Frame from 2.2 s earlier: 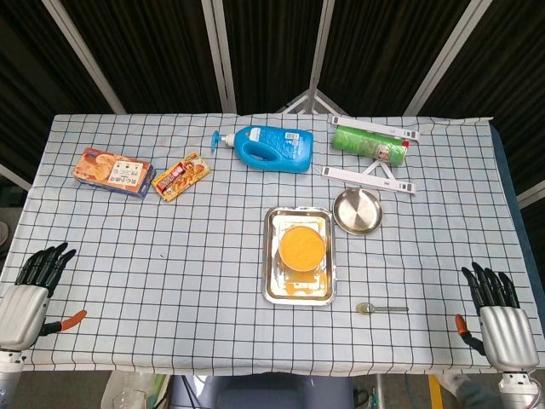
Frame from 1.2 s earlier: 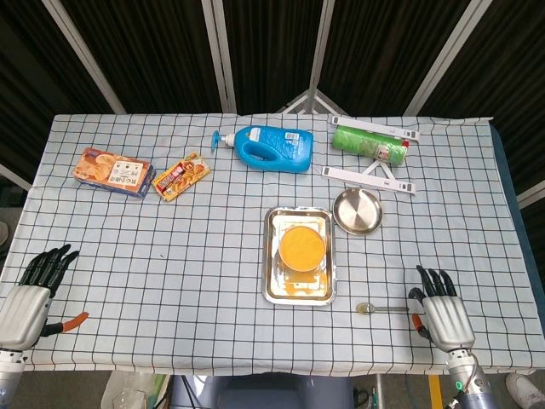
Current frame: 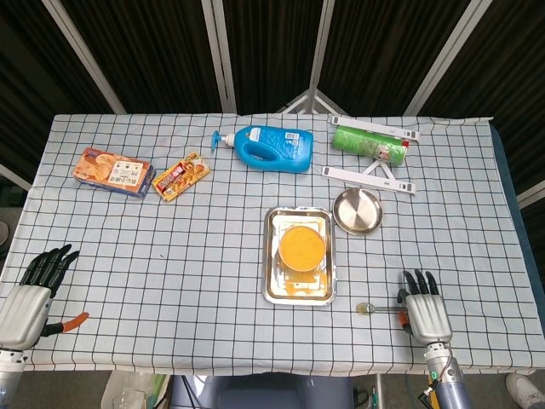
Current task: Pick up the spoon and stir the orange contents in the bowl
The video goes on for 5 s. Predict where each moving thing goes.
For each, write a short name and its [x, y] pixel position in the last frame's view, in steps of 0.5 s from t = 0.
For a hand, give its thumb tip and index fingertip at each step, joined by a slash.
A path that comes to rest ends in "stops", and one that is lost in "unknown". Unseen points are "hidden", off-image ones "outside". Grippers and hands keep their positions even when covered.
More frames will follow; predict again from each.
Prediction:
metal spoon: [380, 308] [380, 308] [380, 307] [379, 302] [371, 285] [355, 256] [336, 250] [326, 250] stops
right robot hand: [402, 313]/[399, 302] [401, 314]/[399, 304] [402, 313]/[401, 306] [402, 307]/[402, 301] [396, 289]/[395, 282] [379, 260]/[379, 253] [352, 253]/[351, 246] [335, 252]/[334, 242] [337, 255]/[334, 233] [345, 262]/[340, 232] [353, 271]/[349, 259]

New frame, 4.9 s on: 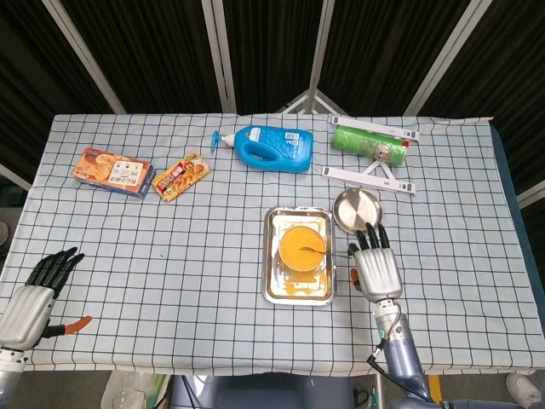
right robot hand: [353, 269]/[349, 256] [352, 277]/[349, 268] [350, 270]/[348, 260] [345, 264]/[343, 251] [343, 260]/[340, 242] [339, 257]/[336, 238] [336, 250]/[334, 236] stops

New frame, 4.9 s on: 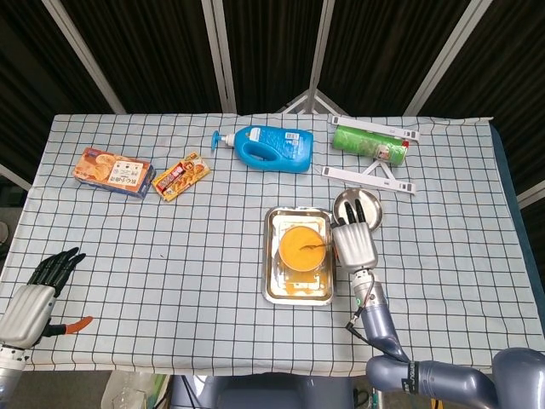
metal spoon: [322, 245] [321, 243] [322, 238] [319, 238] [321, 242] [323, 244] [322, 253] [321, 250] [322, 248] [318, 255] [319, 257]
right robot hand: [335, 246]/[333, 237] [335, 245]/[334, 238] [332, 245]/[331, 237] [327, 245]/[324, 236] [326, 247]/[323, 239] [327, 249]/[324, 241] [324, 257]/[321, 250] [323, 254]/[320, 246] [326, 251]/[323, 242] [321, 259]/[317, 250] [323, 260]/[319, 252]

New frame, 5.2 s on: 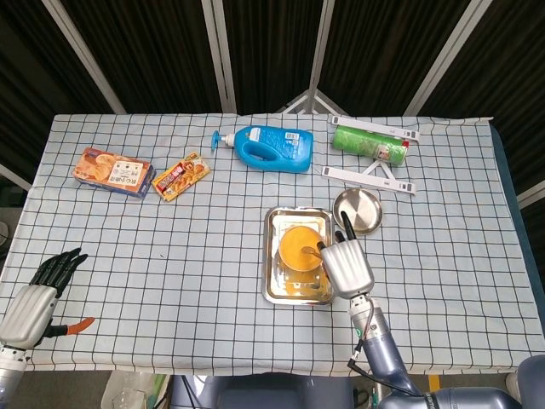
metal spoon: [321, 256] [329, 265] [326, 263] [321, 256] [326, 255] [331, 260] [327, 259] [322, 252] [321, 248] [318, 250] [317, 253]
robot's right hand: [333, 256] [340, 267] [335, 260] [327, 253] [334, 252] [342, 259] [336, 258] [331, 250] [332, 245] [328, 247] [327, 251]

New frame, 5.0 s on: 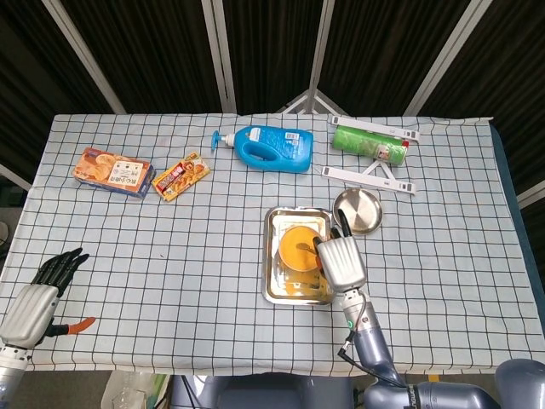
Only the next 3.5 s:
metal spoon: [317, 253] [321, 259] [318, 251] [320, 256] [327, 242] [367, 216] [377, 212] [377, 216]
right robot hand: [318, 256]/[317, 248] [322, 261]/[320, 253] [320, 254]/[319, 247] [323, 259]/[321, 252] [330, 246]/[330, 239] [367, 217]/[368, 211] [378, 214]/[380, 208] [382, 219]/[385, 191]

